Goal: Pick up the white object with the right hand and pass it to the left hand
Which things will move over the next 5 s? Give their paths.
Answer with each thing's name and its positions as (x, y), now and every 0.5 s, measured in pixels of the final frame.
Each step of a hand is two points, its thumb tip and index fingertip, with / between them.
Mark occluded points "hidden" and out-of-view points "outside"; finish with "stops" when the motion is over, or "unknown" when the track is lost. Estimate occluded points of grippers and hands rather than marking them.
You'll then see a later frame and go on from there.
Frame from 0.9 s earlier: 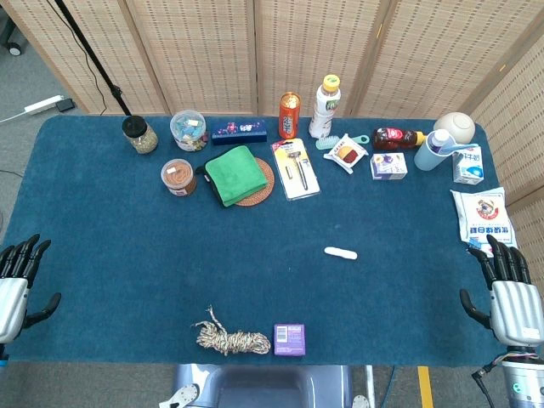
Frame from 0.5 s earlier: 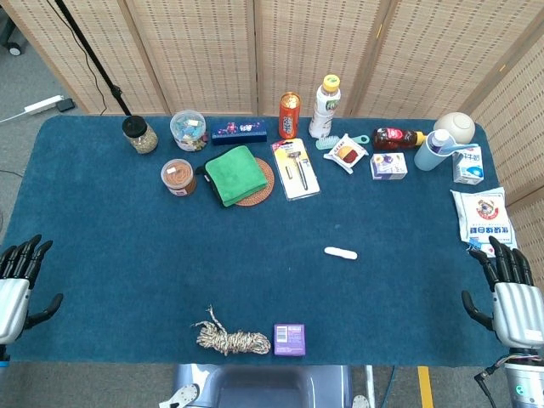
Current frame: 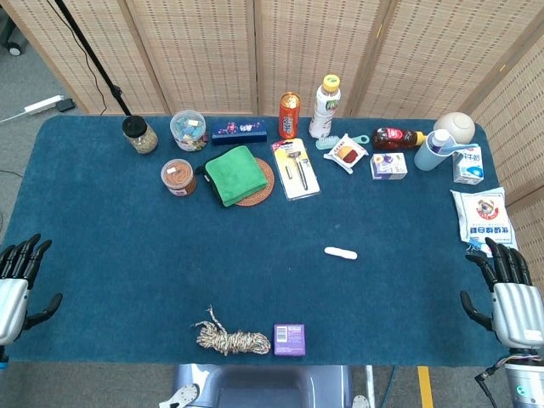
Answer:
left robot hand: (60, 295)/(50, 241) (61, 290)/(52, 236) (61, 279)/(52, 226) (59, 274)/(50, 221) (55, 274)/(45, 221) (48, 275)/(37, 221) (45, 275)/(32, 221) (42, 275)/(29, 221) (39, 275)/(25, 220) (40, 275)/(27, 222) (80, 270)/(79, 231)
right robot hand: (462, 292)/(467, 256) (428, 284)/(427, 262) (388, 271)/(385, 254) (362, 267)/(357, 250) (354, 263)/(351, 250) (351, 261)/(349, 250) (350, 260)/(348, 250) (348, 260)/(346, 250) stops

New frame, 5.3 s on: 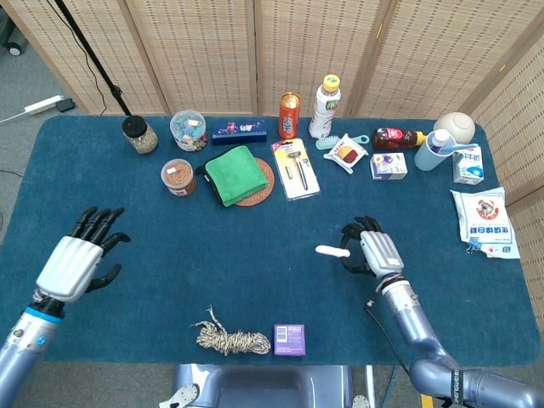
white clay stick: (332, 251) (316, 256) (295, 259) (285, 261) (278, 264) (274, 266) (273, 267) (273, 266) (274, 265) (276, 260) (276, 252)
left robot hand: (119, 266)/(129, 240) (184, 258)/(196, 238) (219, 264)/(230, 246) (238, 267)/(250, 251) (254, 268)/(266, 252) (261, 269)/(271, 256) (263, 269)/(268, 261) (263, 269)/(267, 261) (262, 267)/(266, 260) (254, 261)/(257, 254) (239, 248)/(242, 243)
right robot hand: (343, 258)/(343, 248) (327, 263)/(327, 252) (306, 267)/(305, 257) (296, 268)/(295, 258) (288, 270)/(288, 260) (284, 272)/(284, 262) (284, 273)/(283, 263) (284, 273)/(284, 263) (286, 272)/(287, 263) (297, 267)/(298, 258) (314, 262)/(314, 253)

